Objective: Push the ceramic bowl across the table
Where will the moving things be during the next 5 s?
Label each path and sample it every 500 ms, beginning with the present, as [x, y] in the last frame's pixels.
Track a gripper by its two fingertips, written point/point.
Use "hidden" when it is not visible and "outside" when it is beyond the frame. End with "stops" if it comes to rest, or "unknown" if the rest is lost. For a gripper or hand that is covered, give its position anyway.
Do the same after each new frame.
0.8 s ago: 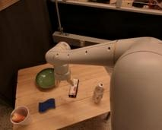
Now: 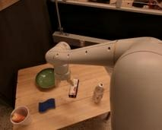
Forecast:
robot's right gripper: [57, 86]/[73, 84] [57, 86]/[73, 84] [57, 86]/[73, 84] [57, 86]/[73, 84] [57, 86]/[73, 84] [54, 81]/[70, 79] [40, 68]/[53, 66] [41, 66]/[43, 65] [42, 70]/[43, 70] [44, 73]/[45, 73] [46, 77]/[47, 77]

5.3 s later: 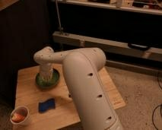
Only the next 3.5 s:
green ceramic bowl: [48, 78] [48, 79] [50, 81] [54, 83] [59, 87] [64, 92] [68, 95] [73, 98]
wrapped snack bar: [74, 88] [74, 88] [74, 88] [74, 88] [75, 88] [79, 88] [81, 88] [82, 88]
robot's right gripper: [47, 80]/[48, 80] [51, 84]/[52, 84] [54, 86]/[55, 86] [60, 89]/[61, 88] [65, 92]/[66, 92] [71, 94]/[72, 94] [77, 97]/[78, 96] [82, 98]/[83, 98]

